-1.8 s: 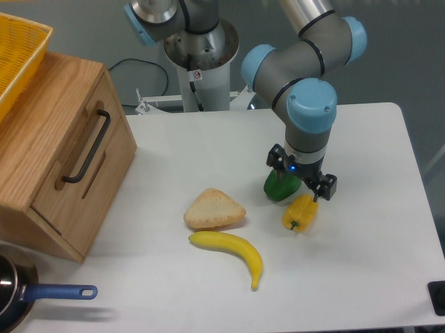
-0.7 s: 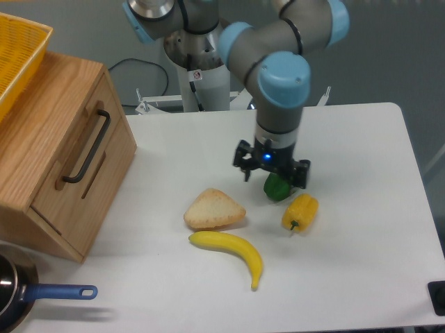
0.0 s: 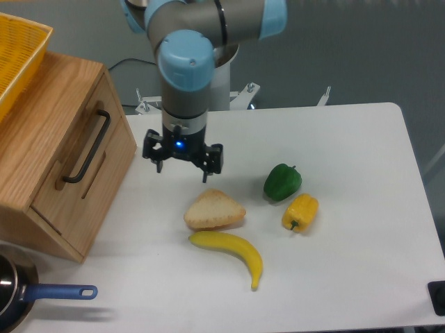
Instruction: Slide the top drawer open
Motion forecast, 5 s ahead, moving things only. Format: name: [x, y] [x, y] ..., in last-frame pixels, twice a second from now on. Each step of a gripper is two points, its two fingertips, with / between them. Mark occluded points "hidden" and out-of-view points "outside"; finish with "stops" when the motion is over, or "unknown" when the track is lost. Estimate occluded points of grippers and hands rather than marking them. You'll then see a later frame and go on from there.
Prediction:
wooden drawer with black handle: [24, 145] [24, 145] [24, 145] [24, 145] [24, 145] [24, 145] [24, 145] [24, 145] [24, 145] [26, 146] [33, 148]
gripper: [200, 179]/[158, 170] [176, 162]/[134, 153] [161, 160]/[118, 149] [156, 157]/[113, 145] [144, 150]/[101, 137] [139, 152]/[96, 138] [136, 153]/[94, 139] [133, 153]/[91, 139] [134, 155]/[92, 142] [135, 158]/[94, 144] [147, 160]/[105, 148]

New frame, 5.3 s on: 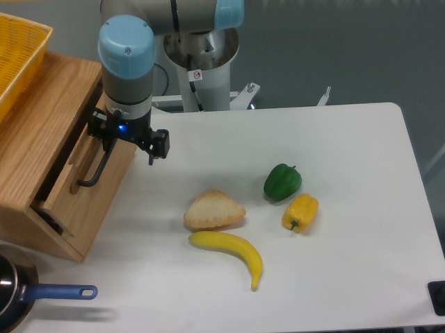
wooden drawer with black handle: [38, 148] [45, 151] [56, 154] [71, 158] [82, 161] [92, 164] [100, 166] [106, 168] [112, 169] stops
gripper: [149, 161]/[108, 148] [157, 163]/[117, 150] [169, 166]/[129, 153] [183, 167]/[142, 155] [193, 171]/[153, 159] [205, 172]/[165, 161] [213, 174]/[172, 162] [219, 174]/[178, 163] [225, 174]/[184, 162] [227, 174]/[186, 162] [221, 171]/[179, 159]

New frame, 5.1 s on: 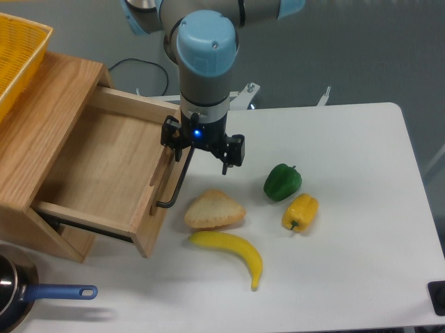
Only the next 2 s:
gripper: [220, 171]/[178, 159] [246, 168]/[202, 158] [280, 182]/[237, 171] [327, 187]/[289, 168] [351, 196]/[318, 173]

